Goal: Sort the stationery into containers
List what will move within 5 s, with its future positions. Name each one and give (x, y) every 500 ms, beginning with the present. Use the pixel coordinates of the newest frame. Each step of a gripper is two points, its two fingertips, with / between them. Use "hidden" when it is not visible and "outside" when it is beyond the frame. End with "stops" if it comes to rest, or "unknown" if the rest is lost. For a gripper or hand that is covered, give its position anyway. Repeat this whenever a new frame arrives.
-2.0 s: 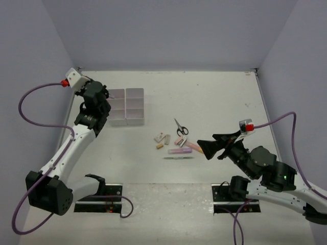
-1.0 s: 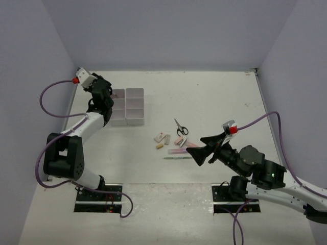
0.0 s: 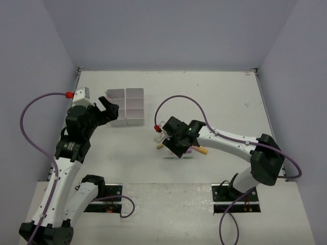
green pen: (178, 158) (178, 158) (176, 161) (173, 159) (166, 150) (159, 148) (152, 134) hidden hidden hidden hidden
robot's left gripper: (100, 111)/(117, 105) (95, 117)/(113, 114) (96, 118)/(114, 114) (102, 118)/(120, 116) (136, 126)/(139, 137) (155, 133)/(155, 142) (160, 134)/(160, 135) (105, 79)/(106, 78) (89, 76)/(89, 76) (95, 79)/(96, 78) (96, 83)/(106, 72)
robot's right gripper: (177, 155)/(182, 148) (178, 160)/(181, 153) (177, 159)/(178, 157) (172, 165)/(172, 164) (168, 151)/(168, 150) (157, 149)/(157, 148) (152, 149)/(153, 147) (184, 143)/(195, 133) (192, 156)/(199, 142) (191, 161)/(197, 146) (181, 159)/(190, 145)

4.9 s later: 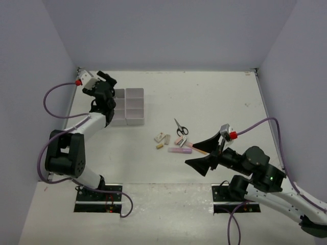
robot's left gripper: (97, 84)/(106, 74) (98, 81)/(111, 70) (106, 119)/(123, 117) (106, 119)/(123, 119) (108, 120)/(125, 120) (107, 120)/(124, 119) (89, 122)/(107, 118) stops
robot's right gripper: (185, 160)/(192, 145) (173, 152)/(186, 143) (166, 133)/(172, 130) (153, 140)/(163, 136) (157, 147)/(163, 144) (155, 148)/(159, 145) (132, 81)/(138, 80) (130, 87)/(136, 86) (134, 92)/(139, 91) (132, 95)/(143, 93) (149, 118)/(163, 109)

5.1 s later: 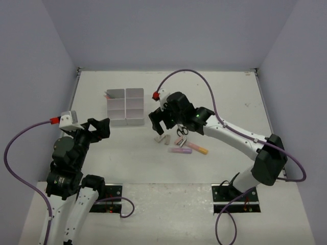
robot's left gripper: (90, 122)/(108, 118) (89, 122)/(108, 118) (89, 122)/(108, 118) (90, 122)/(108, 118) (89, 122)/(108, 118) (89, 122)/(107, 118) (90, 121)/(108, 117) (90, 121)/(108, 117) (90, 121)/(108, 117) (91, 121)/(109, 118) (129, 127)/(146, 129)
robot's right gripper: (153, 127)/(167, 116) (168, 144)/(175, 132) (164, 144)/(169, 133) (166, 141)/(170, 134) (143, 98)/(151, 93) (130, 86)/(138, 85) (130, 85)/(139, 84) (132, 91)/(140, 90) (130, 94)/(144, 92) (148, 93)/(166, 90) (188, 128)/(206, 124)

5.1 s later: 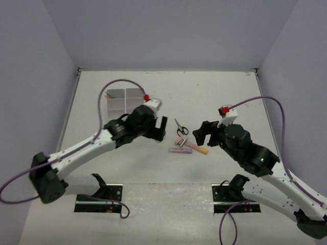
small white staple box: (160, 137) (160, 137) (160, 137) (160, 137) hidden hidden (115, 102) (117, 104) (115, 108) (114, 108) hidden
robot's left gripper: (147, 127)/(164, 133) (156, 132)/(171, 141) (155, 134)/(164, 139) (158, 137)/(162, 140) (130, 101)/(135, 100) (115, 114)/(117, 110) (113, 104)/(114, 100) (116, 106)/(116, 102) (117, 107)/(117, 97) (109, 99)/(114, 84) (100, 109)/(115, 104)
robot's right gripper: (194, 131)/(210, 128) (210, 141)/(224, 137) (202, 143)/(216, 137) (201, 142)/(215, 136) (201, 142)/(215, 136) (200, 143)/(214, 136) (199, 143)/(213, 136) (198, 144)/(212, 137) (198, 144)/(212, 137) (195, 143)/(211, 137) (192, 129)/(198, 128)

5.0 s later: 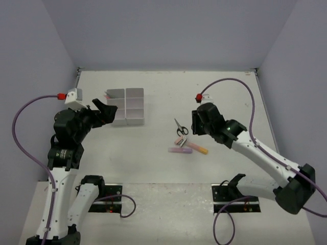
black-handled scissors: (180, 128) (180, 128) (180, 128) (181, 126) (172, 118) (163, 117) (158, 121) (153, 119) (141, 99) (132, 98) (133, 102)
robot's left gripper: (100, 110)/(116, 106) (105, 121)/(121, 120) (108, 122)/(124, 121) (108, 122)/(125, 121) (130, 121)/(141, 122) (144, 110)/(151, 112) (152, 107)/(157, 109) (157, 107)/(157, 107) (144, 84)/(144, 84) (142, 89)/(142, 89) (144, 96)/(144, 96)
robot's right gripper: (192, 127)/(197, 126) (188, 125)/(191, 124) (186, 130)/(189, 129) (187, 129)/(187, 129) (183, 115)/(183, 115) (170, 119)/(170, 118) (166, 123)/(166, 123) (163, 124)/(164, 123) (180, 127)/(199, 120) (198, 131)/(217, 125) (197, 132)/(216, 126)

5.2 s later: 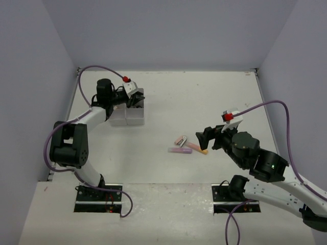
purple highlighter: (180, 151) (180, 151) (180, 151) (180, 151) (180, 151) (168, 142) (158, 135) (153, 135) (143, 122) hidden hidden
robot's left gripper: (143, 95)/(145, 97) (127, 73)/(140, 82) (121, 114)/(133, 113) (113, 120)/(128, 122) (115, 122)/(129, 124) (130, 131)/(138, 133) (142, 120)/(148, 123) (151, 124)/(152, 124) (141, 110)/(141, 110) (100, 105)/(101, 104) (98, 104)/(99, 103)
robot's right gripper: (197, 132)/(216, 126) (184, 136)/(202, 129) (179, 147)/(188, 142) (178, 154)/(184, 147) (180, 152)/(182, 149) (169, 151)/(171, 148) (154, 139)/(157, 137) (151, 137)/(155, 135) (154, 138)/(172, 131) (183, 137)/(200, 133) (187, 138)/(204, 134)

